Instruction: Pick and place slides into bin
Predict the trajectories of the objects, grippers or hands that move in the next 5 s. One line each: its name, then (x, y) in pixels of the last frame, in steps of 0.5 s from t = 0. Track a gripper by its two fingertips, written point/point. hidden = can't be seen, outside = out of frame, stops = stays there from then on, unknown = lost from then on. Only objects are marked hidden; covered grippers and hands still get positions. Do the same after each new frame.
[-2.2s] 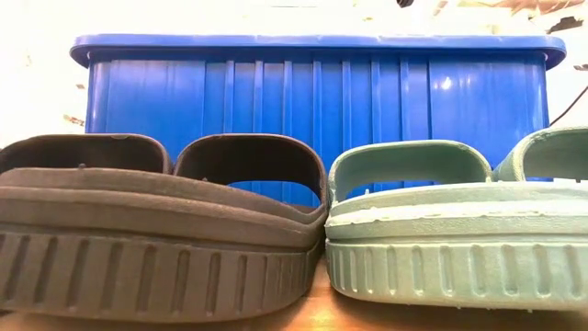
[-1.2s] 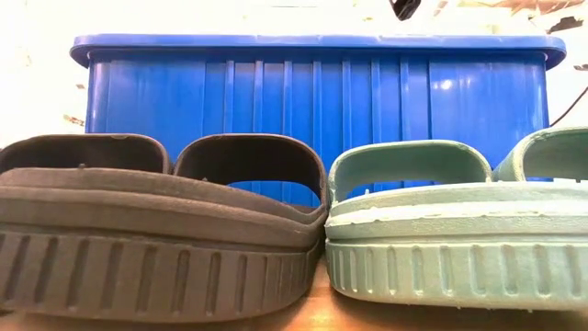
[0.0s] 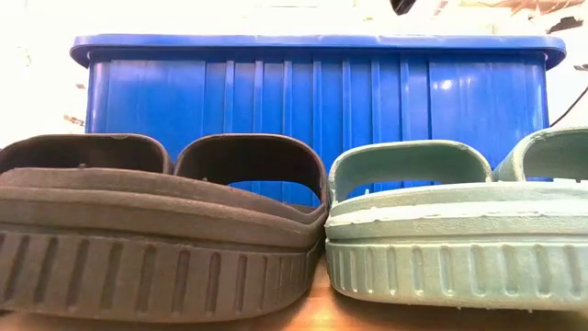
black slide sandal: hidden hidden hidden hidden hidden hidden hidden (57, 29) (224, 7) (266, 8) (267, 16)

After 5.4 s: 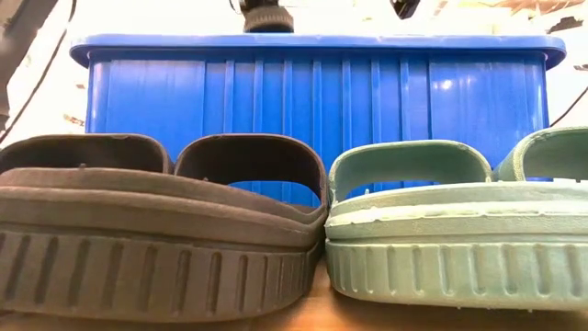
left gripper: (259, 20)/(274, 20) (263, 63)/(279, 63) (268, 97)/(285, 97) (267, 112)/(284, 112) (265, 120)/(282, 120) (264, 124)/(280, 124) (262, 128)/(278, 128) (259, 133)/(275, 133) (255, 138)/(272, 138) stops
right gripper: (401, 18)/(409, 17) (402, 19)/(410, 18) (402, 26)/(410, 24) (402, 32)/(410, 31) stops

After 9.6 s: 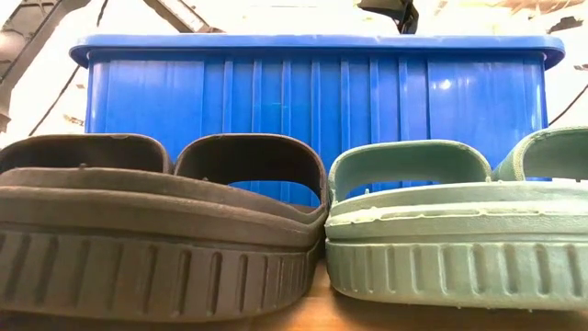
left gripper: (246, 142)/(272, 142) (246, 138)/(273, 138) (250, 116)/(276, 116) (254, 78)/(277, 78) (255, 42)/(276, 45) outside outside outside outside outside outside
right gripper: (402, 37)/(411, 36) (402, 37)/(411, 36) (402, 37)/(411, 36) (402, 37)/(411, 36) (402, 38)/(411, 37) (401, 33)/(409, 32) (398, 26)/(406, 25) (394, 19)/(403, 17) outside outside outside

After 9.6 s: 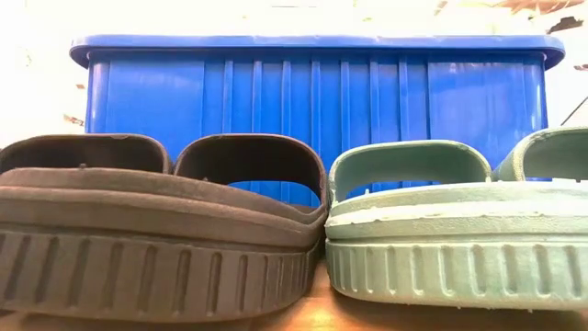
green slide sandal: (553, 182) (553, 182) (553, 182) (553, 182) (553, 182) (553, 182) (553, 182) (553, 182) (557, 163) (551, 107) (470, 20)
right gripper: outside outside outside outside outside outside (565, 104)/(584, 106) (560, 155)/(583, 177) (573, 129)/(585, 148) outside outside

